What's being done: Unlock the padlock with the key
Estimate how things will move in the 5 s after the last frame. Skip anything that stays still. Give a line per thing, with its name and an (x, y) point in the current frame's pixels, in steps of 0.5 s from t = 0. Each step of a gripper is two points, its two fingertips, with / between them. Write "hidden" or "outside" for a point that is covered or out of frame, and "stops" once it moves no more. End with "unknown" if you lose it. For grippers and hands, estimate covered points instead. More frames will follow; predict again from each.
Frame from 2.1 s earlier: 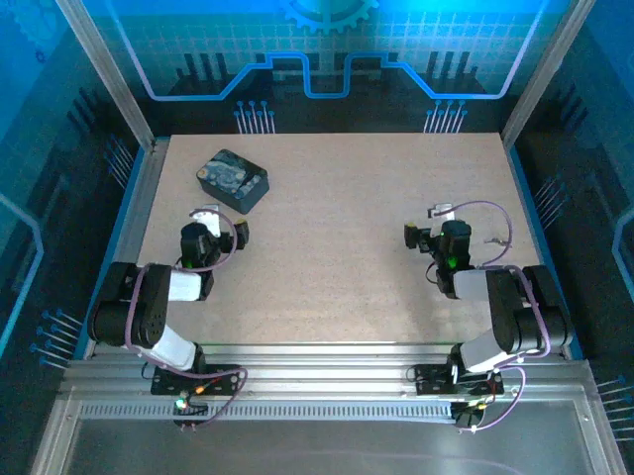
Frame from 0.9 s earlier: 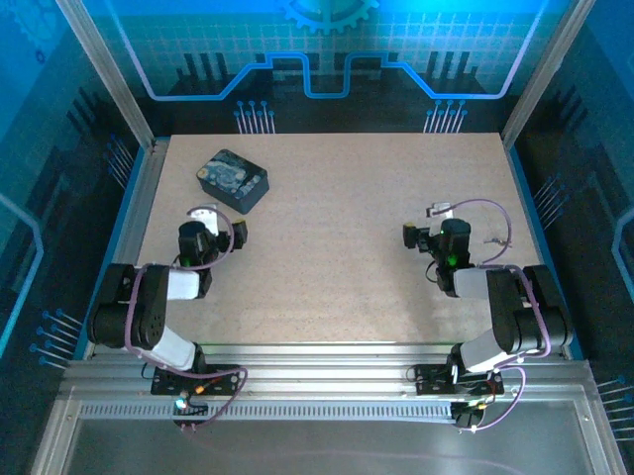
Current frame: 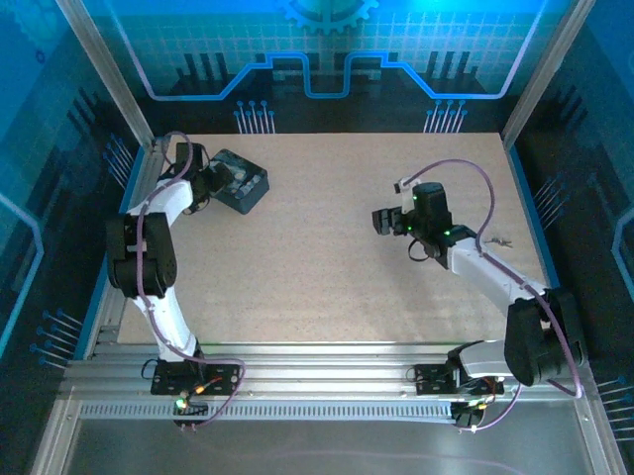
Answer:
blue painted tin box: (233, 180) (244, 175) (291, 186) (333, 220) (324, 217) (314, 214) (307, 212) stops
small metal padlock: hidden hidden hidden (357, 213) (349, 217) (342, 221) (336, 225) stops
small keys on a ring: (498, 241) (498, 241) (498, 241) (498, 241) (498, 241) (498, 241) (498, 241) hidden hidden (492, 241) (481, 241)
robot's left gripper: (200, 199)/(225, 179) (222, 191)/(241, 178) (265, 192)/(284, 189) (301, 216)/(318, 220) (280, 220)/(300, 215) (248, 220)/(270, 211) (252, 224)/(276, 218) (270, 226)/(295, 222) (273, 214)/(298, 212) stops
robot's right gripper: (380, 213)/(410, 206) (373, 221)/(402, 214) (375, 231)/(403, 226) (372, 231)/(394, 230) (331, 242)/(350, 239) (289, 248)/(308, 241) (399, 216)/(420, 220) (479, 232)/(496, 247) (493, 235)/(505, 248) (493, 235)/(499, 241) (470, 234)/(473, 236)

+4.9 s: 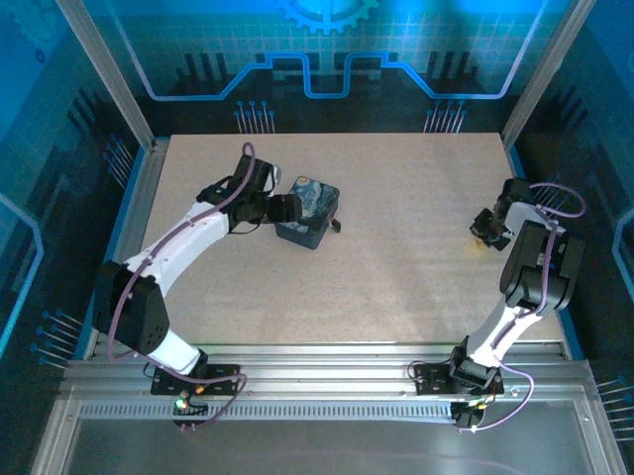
small keys on a ring: (481, 240) (480, 241) (480, 241) (480, 241) (471, 243) (438, 252) (392, 268) (381, 271) stops
robot's left gripper: (272, 212)/(297, 210) (269, 216)/(294, 214) (274, 221)/(298, 218) (279, 223)/(302, 220) (279, 222)/(303, 219) (291, 224)/(315, 222) (293, 231)/(317, 229) (285, 239)/(310, 237) (282, 241)/(307, 238) (279, 242)/(304, 240) (277, 245)/(303, 243)
robot's right gripper: (477, 236)/(480, 238) (461, 223)/(474, 232) (474, 229)/(487, 240) (480, 234)/(490, 243) (481, 237)/(483, 238) (426, 237)/(427, 237) (383, 265)/(388, 266) (379, 262)/(391, 264) (374, 267)/(378, 268) (377, 266)/(381, 266) (376, 266)/(385, 265)

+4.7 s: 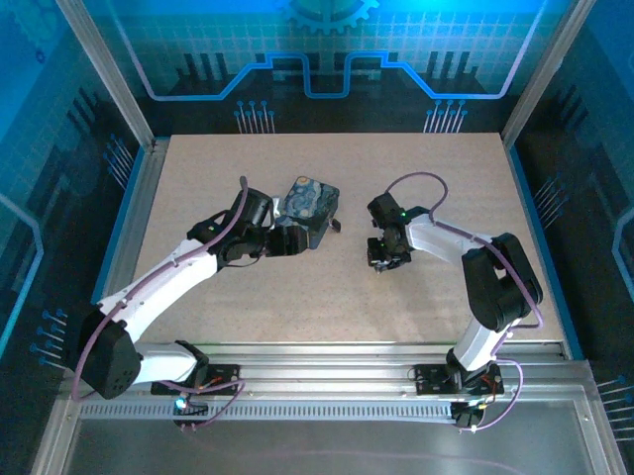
small keys on a ring: (378, 269) (378, 270) (377, 271) (374, 270) (362, 264) (350, 259) (340, 256) (335, 253) (334, 249) (331, 249) (328, 249)
robot's left gripper: (278, 244)/(304, 242) (277, 245)/(303, 243) (277, 245)/(303, 243) (280, 247)/(306, 246) (287, 247)/(312, 246) (314, 239)/(325, 241) (322, 238)/(329, 239) (326, 241)/(331, 241) (326, 239)/(329, 238) (327, 239)/(327, 239) (320, 235)/(320, 235)
robot's right gripper: (375, 262)/(384, 262) (373, 264)/(382, 264) (375, 264)/(379, 264) (374, 265)/(374, 265) (367, 263)/(367, 263) (345, 250)/(345, 250) (338, 247)/(338, 247) (335, 244)/(335, 244) (332, 243)/(332, 243) stops

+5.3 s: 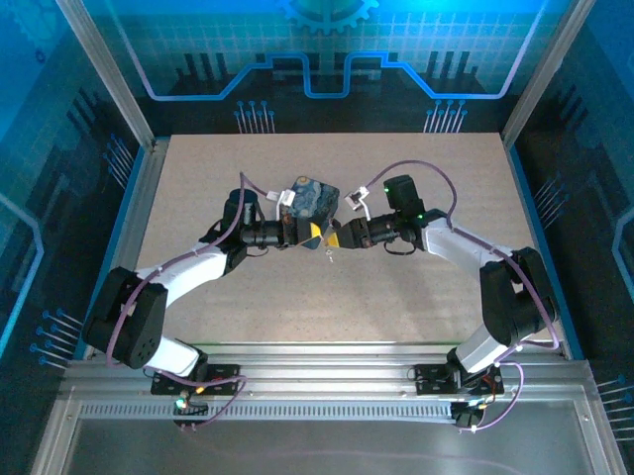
blue painted tin box: (307, 212) (307, 212) (307, 212) (307, 212) (307, 212) (307, 212) (307, 211) (310, 194) (314, 185) stops
small metal padlock: (336, 225) (336, 225) (336, 225) (336, 225) (336, 225) (336, 225) (335, 224) (330, 213) (329, 207) hidden hidden
small keys on a ring: (327, 248) (327, 248) (325, 246) (324, 245) (333, 245) (345, 247) (353, 251) (355, 254) (359, 257) (374, 248) (378, 245)
robot's left gripper: (319, 231)/(319, 231) (319, 231)/(319, 231) (319, 231)/(319, 231) (319, 230)/(319, 230) (312, 232)/(319, 228) (280, 233)/(309, 228) (274, 239)/(302, 230) (276, 209)/(296, 201) (277, 199)/(301, 192) (319, 213)/(345, 208) (322, 211)/(342, 203)
robot's right gripper: (330, 242)/(333, 242) (327, 239)/(331, 239) (325, 243)/(328, 243) (324, 243)/(325, 243) (330, 245)/(330, 245) (351, 246)/(351, 246) (354, 250)/(354, 250) (355, 253)/(355, 253) (359, 256)/(359, 256) (376, 245)/(376, 245) (380, 243)/(380, 243)

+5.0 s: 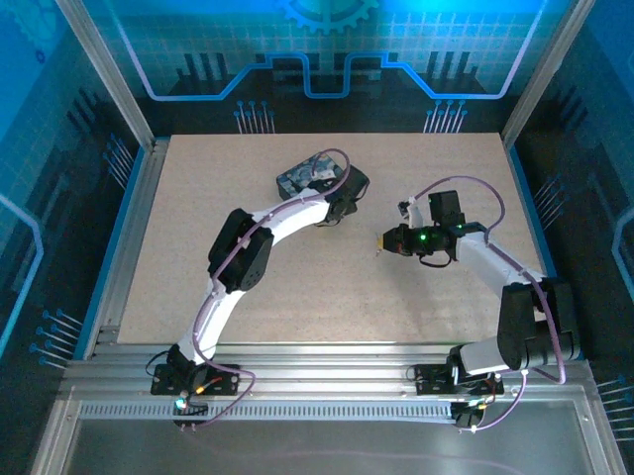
blue painted tin box: (311, 183) (311, 183) (309, 182) (310, 183) (315, 187) (333, 206) (341, 217) stops
small keys on a ring: (378, 245) (376, 243) (376, 241) (375, 244) (373, 249) (367, 265) (366, 261) (361, 258) (358, 251) (360, 247) (358, 246)
robot's left gripper: (321, 211)/(341, 204) (320, 214)/(336, 208) (316, 211)/(331, 205) (322, 210)/(330, 207) (324, 215)/(331, 212) (337, 228)/(344, 224) (344, 239)/(350, 233) stops
robot's right gripper: (380, 243)/(380, 243) (378, 242)/(378, 242) (378, 240)/(378, 240) (378, 240)/(378, 240) (376, 245)/(376, 245) (368, 264)/(368, 264) (367, 261)/(367, 261) (363, 258)/(363, 258) (358, 246)/(358, 246) stops

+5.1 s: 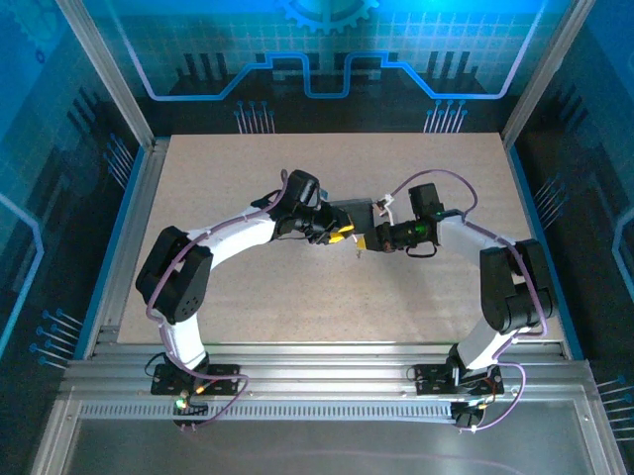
small metal padlock: (350, 226) (349, 225) (348, 222) (347, 219) (343, 213) (338, 210) stops
robot's left gripper: (345, 234)/(350, 228) (345, 233)/(350, 228) (345, 230)/(345, 230) (347, 224)/(347, 224) (341, 223)/(341, 223) (330, 225)/(338, 215) (319, 203)/(336, 194) (321, 218)/(343, 213) (327, 217)/(347, 212) (328, 218)/(342, 215) (325, 217)/(341, 214)
robot's right gripper: (359, 245)/(359, 245) (356, 245)/(356, 245) (358, 240)/(358, 240) (361, 240)/(361, 240) (360, 239)/(360, 239) (360, 235)/(360, 235) (368, 236)/(368, 236) (372, 244)/(372, 244) (371, 245)/(371, 245) (367, 248)/(367, 248) (361, 253)/(361, 253)

